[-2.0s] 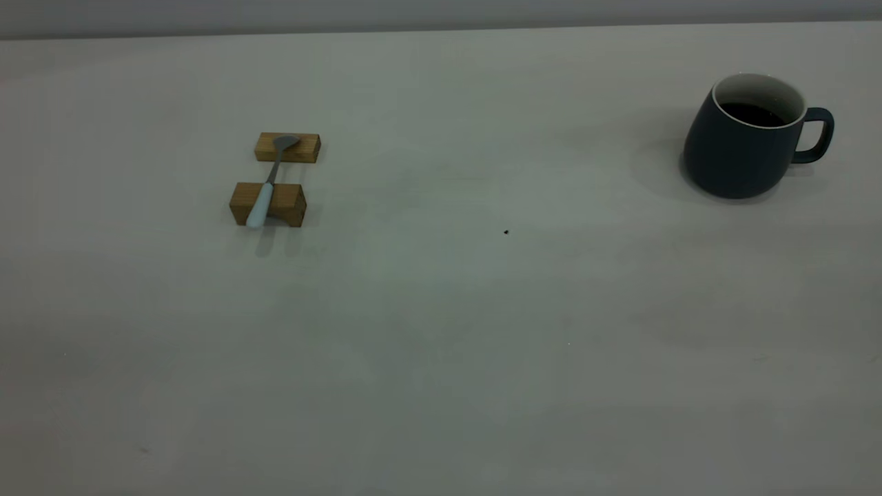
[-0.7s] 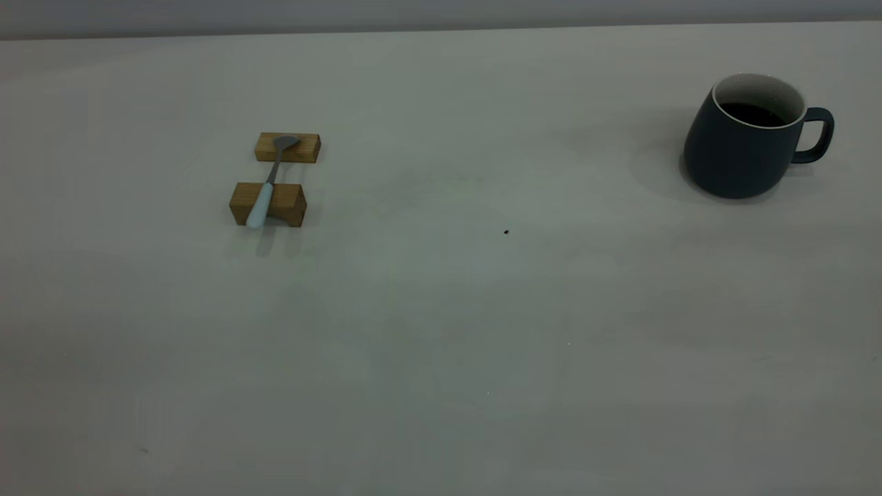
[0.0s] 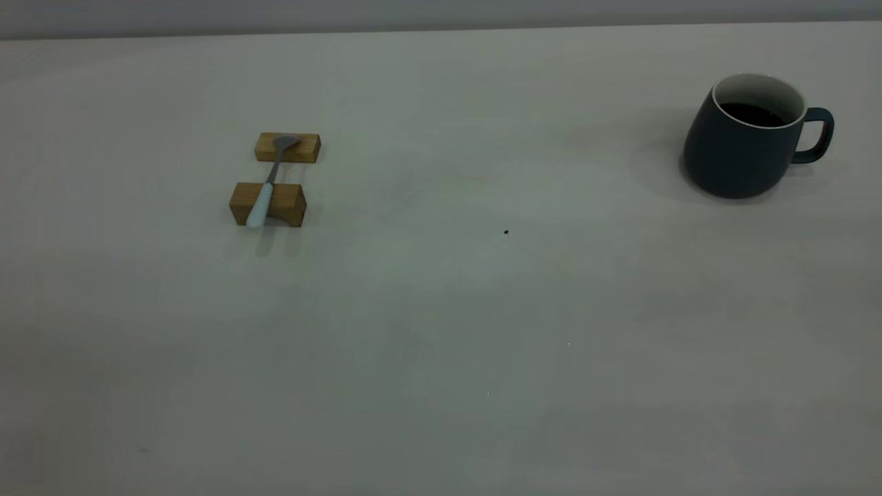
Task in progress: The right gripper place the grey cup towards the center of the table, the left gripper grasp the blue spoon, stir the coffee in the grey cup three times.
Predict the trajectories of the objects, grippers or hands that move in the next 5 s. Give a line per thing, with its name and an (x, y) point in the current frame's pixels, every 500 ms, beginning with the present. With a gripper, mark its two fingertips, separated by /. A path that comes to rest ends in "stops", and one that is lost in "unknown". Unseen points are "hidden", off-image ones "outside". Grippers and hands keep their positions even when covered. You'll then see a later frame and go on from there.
dark grey cup: (750, 136) (750, 136) (750, 136) (750, 136) (750, 136) (750, 136) (750, 136) (750, 136) (739, 132) (678, 124) (568, 134)
robot's right gripper: outside outside (877, 4)/outside (870, 106)/outside (785, 94)/(797, 51) (810, 94)/(824, 50) (826, 103)/(840, 61) (825, 139)/(838, 100) (798, 151)/(810, 112) (731, 148)/(740, 108) (618, 159)/(623, 118)

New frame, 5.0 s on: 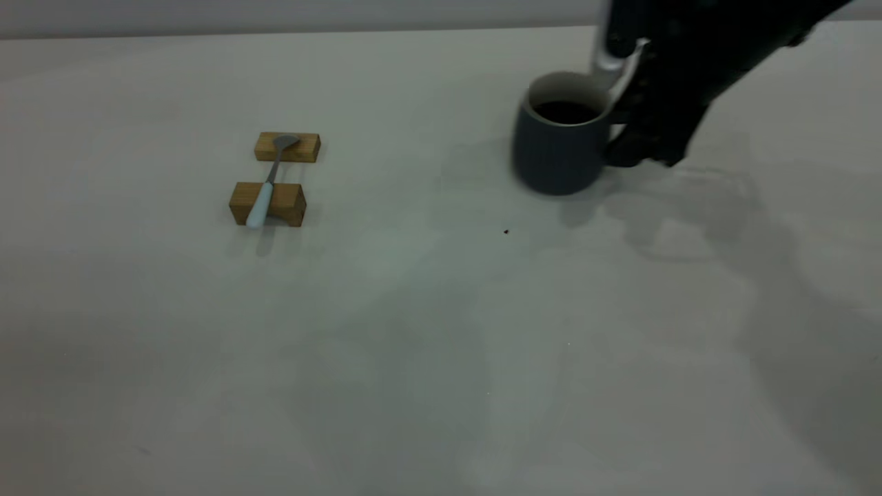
dark grey cup: (568, 134) (509, 138) (484, 141) stops
robot's left gripper: outside outside outside outside outside outside outside outside outside outside outside/(81, 112)
robot's right gripper: (618, 159)/(623, 118) (532, 155)/(536, 111) (557, 120)/(570, 85) (630, 3)/(676, 17) outside outside outside outside outside stops

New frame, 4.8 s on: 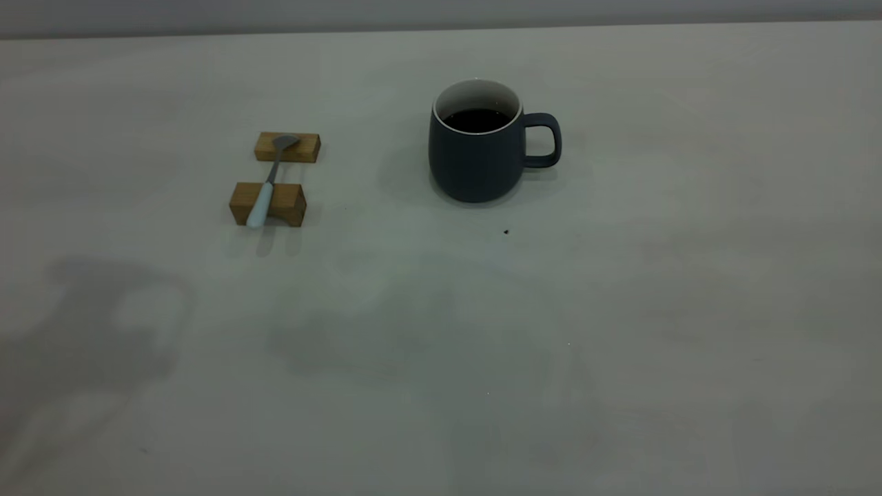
blue-handled spoon: (270, 183) (270, 183) (270, 183) (270, 183) (270, 183) (271, 181) (269, 178) (264, 168) (307, 36) (367, 11) (432, 9)
robot's left gripper: outside (115, 166)/(188, 162) (183, 191)/(246, 187) (215, 212)/(276, 209) (230, 224)/(289, 220) (246, 216)/(299, 213) (246, 228)/(296, 225) (260, 224)/(274, 223) (315, 91)/(330, 85) outside outside

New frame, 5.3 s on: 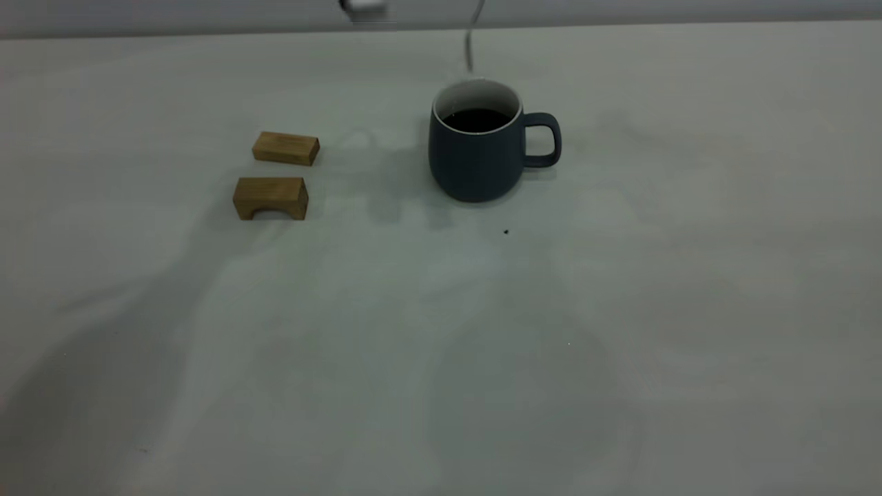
blue-handled spoon: (475, 17) (489, 53) (489, 71) (491, 88) (506, 88) (497, 91) (499, 99) (485, 98) (496, 102) (479, 106) (493, 106)
robot's left gripper: outside outside (528, 40)/(524, 33) (536, 47)/(531, 40) (551, 46)/(547, 39) (543, 46)/(538, 38) (543, 77)/(540, 69) (534, 56)/(529, 49) (549, 64)/(544, 57) (521, 73)/(517, 65) (522, 95)/(516, 65)

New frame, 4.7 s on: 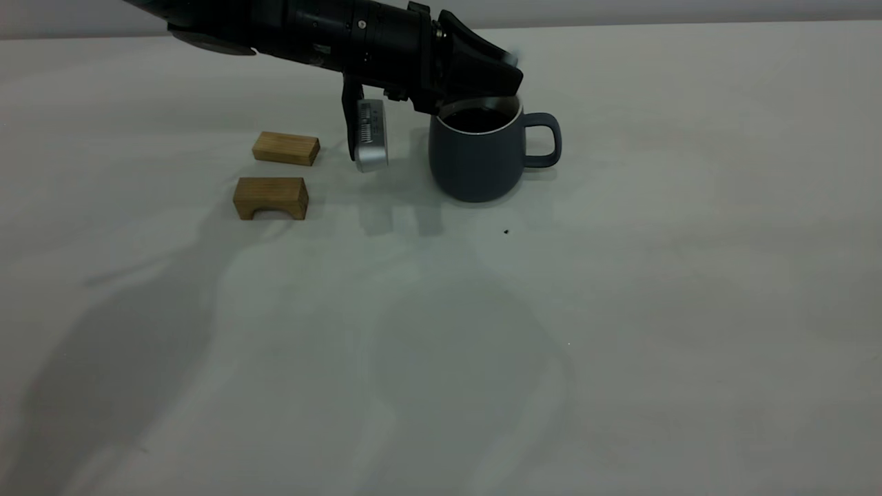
robot's left gripper: (519, 85)/(514, 70) (519, 73)/(515, 35) outside outside outside outside outside outside outside outside unknown

